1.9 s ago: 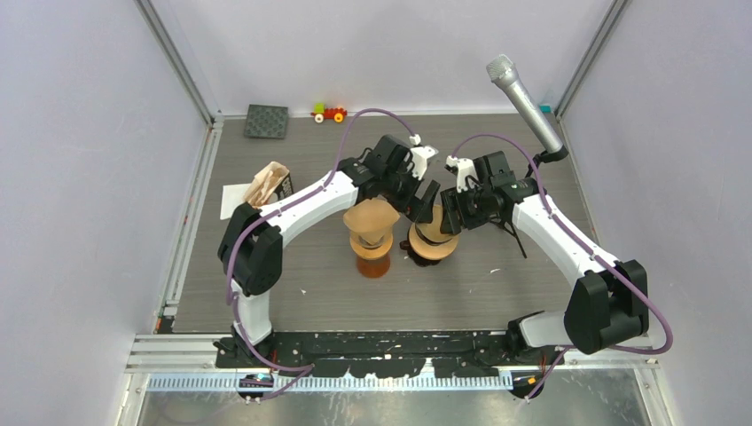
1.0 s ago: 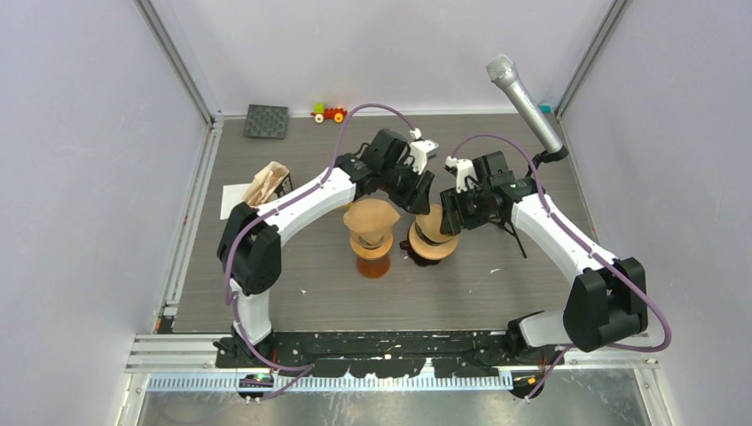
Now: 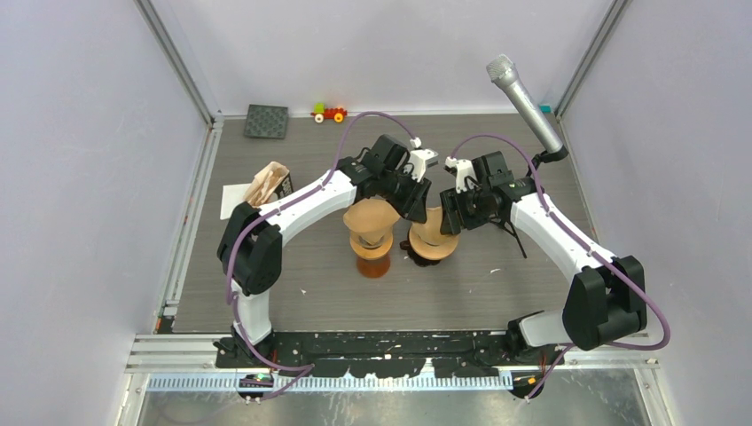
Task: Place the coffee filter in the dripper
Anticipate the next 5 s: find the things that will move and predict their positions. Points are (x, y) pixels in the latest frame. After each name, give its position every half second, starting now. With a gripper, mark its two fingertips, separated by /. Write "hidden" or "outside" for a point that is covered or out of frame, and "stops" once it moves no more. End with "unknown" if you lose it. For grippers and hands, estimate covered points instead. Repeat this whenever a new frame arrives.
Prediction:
robot's left gripper: (419, 214)/(425, 219) (421, 216)/(424, 219) (421, 217)/(425, 220) (419, 218)/(424, 222) (422, 221)/(426, 224) (423, 221)/(426, 223) (417, 217)/(427, 224) (415, 212)/(430, 223) (413, 207)/(431, 221) (400, 175)/(419, 196) (342, 183)/(365, 201)
robot's right gripper: (443, 231)/(458, 226) (443, 231)/(458, 225) (443, 230)/(458, 225) (443, 230)/(459, 224) (443, 230)/(459, 224) (442, 232)/(458, 226) (443, 231)/(459, 225) (442, 229)/(458, 223) (442, 224)/(458, 217) (446, 212)/(463, 204) (444, 202)/(461, 192)

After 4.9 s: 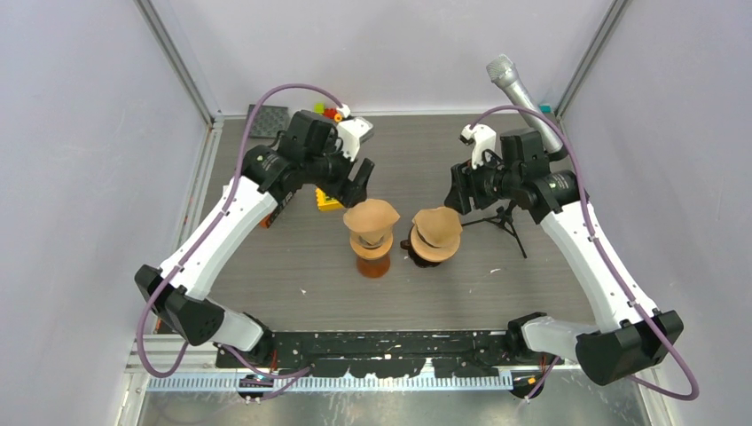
robot's left gripper: (344, 179)/(367, 197) (340, 199)/(362, 214) (343, 217)/(364, 231) (344, 219)/(364, 233) (343, 221)/(364, 235) (342, 220)/(363, 233) (343, 214)/(365, 228) (328, 191)/(355, 207) (294, 156)/(327, 165) (278, 160)/(314, 170) (278, 161)/(314, 173)
robot's right gripper: (446, 203)/(463, 193) (409, 204)/(424, 192) (386, 218)/(399, 207) (385, 228)/(398, 216) (383, 228)/(396, 217) (383, 227)/(397, 215) (384, 221)/(398, 209) (405, 200)/(421, 189) (448, 168)/(479, 157) (462, 178)/(495, 163) (465, 180)/(498, 165)

